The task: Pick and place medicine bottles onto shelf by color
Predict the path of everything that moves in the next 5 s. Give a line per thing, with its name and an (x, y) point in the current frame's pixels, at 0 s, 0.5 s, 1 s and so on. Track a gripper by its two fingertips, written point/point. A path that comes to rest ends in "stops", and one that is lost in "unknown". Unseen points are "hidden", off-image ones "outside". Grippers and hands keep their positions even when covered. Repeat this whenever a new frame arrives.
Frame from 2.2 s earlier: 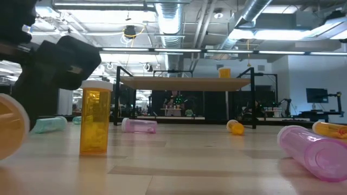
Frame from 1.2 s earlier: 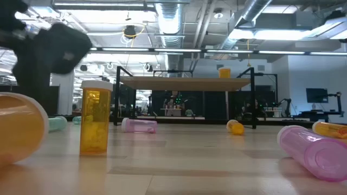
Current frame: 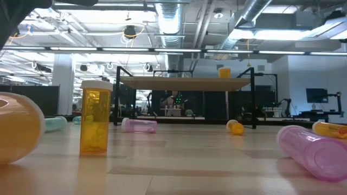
wide amber pill bottle with white cap: (12, 128) (11, 132) (9, 136) (8, 139) hidden hidden hidden hidden hidden hidden hidden
robot's left gripper: outside (12, 117)/outside (9, 147)/outside (20, 145)/outside outside outside outside outside outside outside outside

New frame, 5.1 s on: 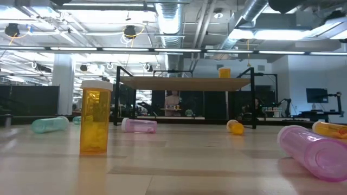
wide amber pill bottle with white cap: hidden hidden hidden hidden hidden hidden hidden hidden hidden (192, 10) (217, 34)
robot's right gripper: outside outside outside outside outside outside outside outside outside (205, 7)/(205, 18) (228, 31)/(229, 39)

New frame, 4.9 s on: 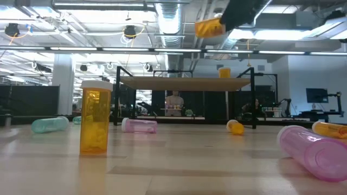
wide amber pill bottle with white cap: (211, 28) (241, 58) (290, 96) (301, 109) (297, 111) (285, 106) (288, 108) (295, 111) (299, 113) (290, 114) (280, 115)
robot's right gripper: (221, 25)/(222, 33) (256, 51)/(254, 60) (306, 83)/(300, 88) (323, 98)/(313, 103) (301, 90)/(294, 97) (294, 89)/(288, 96) (301, 92)/(292, 98) (316, 100)/(305, 103) (317, 99)/(307, 102) (311, 101)/(301, 105) (298, 104)/(288, 109)

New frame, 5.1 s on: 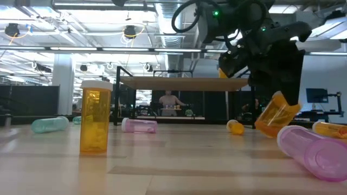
wide amber pill bottle with white cap: (278, 115) (293, 112) (301, 110) (300, 111) (305, 110) (301, 111) (301, 113) (302, 115) stops
robot's right gripper: (297, 104)/(287, 109) (322, 98)/(309, 101) (321, 98)/(309, 101) (323, 96)/(313, 99) (323, 97)/(314, 99) (318, 98)/(310, 101) (321, 97)/(312, 101) (325, 95)/(311, 101) (335, 87)/(316, 96) (280, 36)/(265, 57) (321, 53)/(293, 73)

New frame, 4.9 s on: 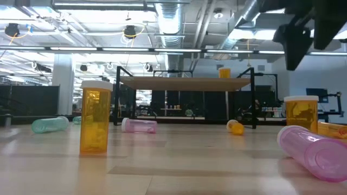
wide amber pill bottle with white cap: (302, 117) (302, 117) (302, 117) (302, 117) (302, 117) (302, 117) (302, 117) (301, 115) (299, 112) (297, 108) (282, 96)
robot's right gripper: (319, 51)/(292, 72) (297, 55)/(287, 77) (315, 59)/(300, 82) (303, 57)/(290, 81) (309, 82)/(291, 91) (303, 90)/(288, 95) (305, 101)/(289, 102) (304, 102)/(289, 104) (304, 103)/(294, 104) (307, 100)/(297, 100) (273, 73)/(268, 77)

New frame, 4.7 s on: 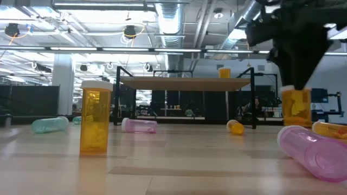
wide amber pill bottle with white cap: (297, 106) (272, 89) (247, 72) (230, 66) (228, 70) stops
robot's right gripper: (297, 90)/(289, 92) (256, 61)/(254, 65) (231, 45)/(233, 50) (229, 56)/(234, 60) (225, 62)/(231, 65) (223, 64)/(229, 67) (226, 64)/(233, 67) (225, 50)/(233, 55) (237, 13)/(243, 20) outside (245, 8)/(244, 20)

